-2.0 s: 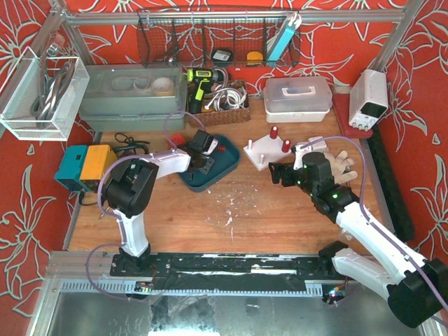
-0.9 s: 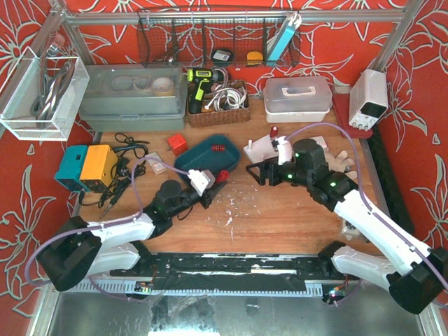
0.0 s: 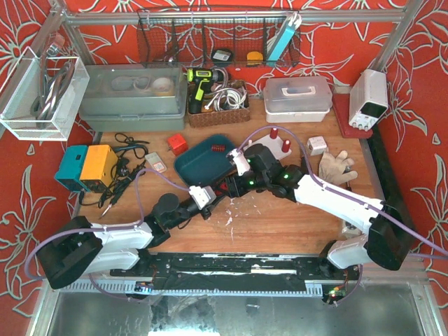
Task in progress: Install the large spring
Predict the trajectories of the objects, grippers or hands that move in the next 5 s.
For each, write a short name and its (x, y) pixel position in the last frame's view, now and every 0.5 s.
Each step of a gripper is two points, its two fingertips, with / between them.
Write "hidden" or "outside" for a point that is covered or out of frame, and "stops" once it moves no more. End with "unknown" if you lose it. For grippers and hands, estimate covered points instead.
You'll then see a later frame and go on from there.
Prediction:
red coil spring: (222, 188) (223, 186) hidden hidden hidden hidden hidden (249, 146) stops
left gripper: (219, 186)/(227, 194) (214, 179)/(230, 195) (209, 175)/(232, 195) (207, 172)/(232, 193) (206, 171)/(231, 191) (206, 170)/(231, 190) (206, 170)/(231, 190) (206, 165)/(232, 184) (201, 159)/(228, 172) (187, 153)/(211, 159) (196, 151)/(209, 157)
right gripper: (224, 195)/(216, 186) (224, 190)/(219, 182) (241, 176)/(237, 169) (251, 157)/(248, 148) (245, 145)/(243, 137) (244, 146)/(242, 138) (245, 148)/(243, 140) (248, 150)/(246, 138) (258, 170)/(254, 152) (268, 186)/(262, 168) (271, 186)/(267, 165)

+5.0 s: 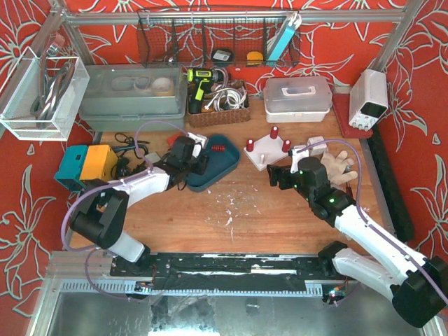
red coil spring: (218, 148) (218, 148) hidden hidden hidden hidden hidden hidden hidden (220, 179) (220, 199)
left gripper: (196, 150)/(209, 157) (213, 145)/(224, 151) (215, 144)/(218, 156) (216, 143)/(217, 156) (216, 143)/(216, 154) (216, 144)/(216, 153) (216, 144)/(216, 153) (216, 146)/(218, 154) (216, 153)/(221, 161) (217, 178)/(225, 184) (218, 194)/(225, 202)
right gripper: (272, 186)/(267, 165) (271, 186)/(267, 165) (272, 185)/(269, 164) (274, 185)/(271, 164) (274, 185)/(271, 164) (274, 185)/(271, 164) (274, 185)/(271, 164) (273, 185)/(270, 164) (269, 186)/(264, 166) (255, 188)/(242, 171) (234, 203)/(222, 191)

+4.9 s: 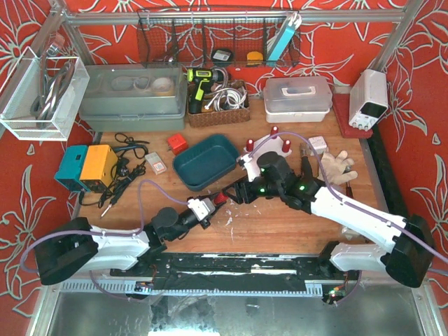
left gripper: (218, 194)/(225, 202) (218, 193)/(225, 202) (202, 188)/(229, 203) (190, 185)/(232, 204) stops
right gripper: (236, 203)/(223, 190) (226, 201)/(221, 193) (242, 189)/(237, 181) (257, 174)/(253, 166) (260, 165)/(257, 157) (258, 162)/(256, 153) (258, 162)/(256, 154) (258, 162)/(256, 154) (257, 162)/(255, 154) (260, 163)/(257, 155) (262, 166)/(259, 158)

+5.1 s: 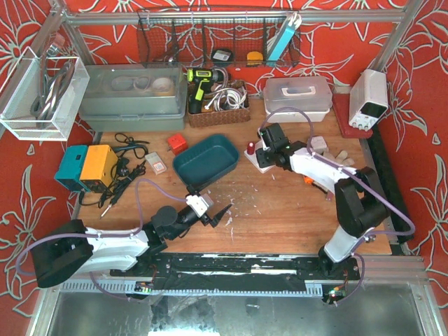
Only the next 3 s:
left gripper: (189, 185)/(232, 204) (183, 180)/(224, 196) (157, 160)/(188, 168) (131, 166)/(164, 165) (138, 166)/(173, 167) stops
right gripper: (262, 167)/(259, 159) (267, 162)/(274, 155) (295, 143)/(337, 145) (304, 157)/(342, 160) stops

